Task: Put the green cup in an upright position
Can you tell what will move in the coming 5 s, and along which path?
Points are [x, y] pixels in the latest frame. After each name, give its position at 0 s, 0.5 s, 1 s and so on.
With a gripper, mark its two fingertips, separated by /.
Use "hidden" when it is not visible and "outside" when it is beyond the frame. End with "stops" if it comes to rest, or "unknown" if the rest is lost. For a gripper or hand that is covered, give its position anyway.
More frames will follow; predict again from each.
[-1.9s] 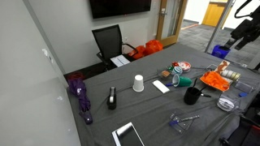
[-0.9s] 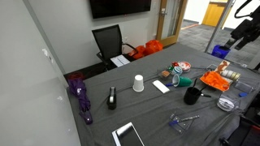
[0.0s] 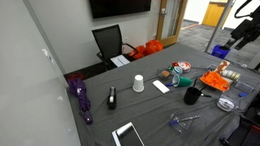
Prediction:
gripper: [236, 48]/[227, 47] [236, 48]/[227, 47] [236, 48]/[227, 47] [236, 48]/[227, 47] [234, 48]/[223, 46] [221, 53]/[205, 52] [206, 59]/[190, 59] [198, 61]/[183, 62] [197, 60]/[182, 62] [200, 59]/[185, 61] [195, 64]/[182, 66]

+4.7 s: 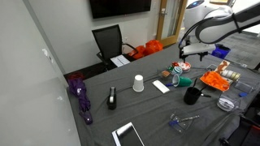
green cup: [182, 81] [182, 81] [182, 81] [182, 81] [182, 81] [182, 81] [185, 81] [188, 80] [189, 80] stops
blue-capped marker: [176, 84] [176, 84] [176, 84] [176, 84] [176, 84] [176, 84] [179, 84] [182, 83] [183, 83] stops
gripper: [200, 59]/[185, 61] [192, 67]/[179, 70] [188, 69]/[176, 72] [189, 70]/[177, 73] [187, 72]/[176, 76] [187, 73]/[176, 77] [192, 71]/[181, 76] [195, 69]/[185, 75] stops

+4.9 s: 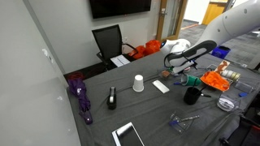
green cup: [190, 80] [190, 79] [191, 79] [191, 78] [190, 77] [185, 75] [182, 75] [180, 74] [179, 73] [178, 71] [177, 69]
blue-capped marker: [184, 83] [184, 82] [184, 81] [184, 77] [183, 76] [179, 75] [178, 74] [176, 71] [177, 69] [178, 70] [177, 68]
gripper: [196, 69]/[185, 74] [198, 69]/[188, 75] [199, 69]/[190, 75] [197, 72]/[193, 74] [194, 73]/[194, 73] [188, 71]/[188, 72] [187, 71]/[186, 71] [186, 71]/[185, 71] [185, 71]/[185, 71] [184, 70]/[184, 70] [183, 66]/[182, 66]

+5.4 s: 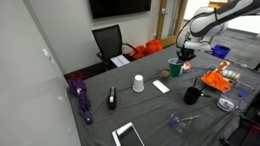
green cup: [175, 67] [174, 66] [176, 67] [179, 69] [181, 71] [180, 73] [178, 75] stops
blue-capped marker: [176, 66] [174, 65] [176, 67] [179, 68] [181, 70] [181, 72] [180, 73] [180, 74] stops
gripper: [182, 65]/[181, 65] [180, 64]/[179, 64] [182, 65]/[181, 65] [187, 69]/[186, 68] [187, 70]/[187, 70] [187, 72]/[187, 72] [184, 73]/[184, 73] [187, 73]/[182, 72] [189, 73]/[180, 71] [189, 71]/[178, 68] [189, 69]/[179, 66]

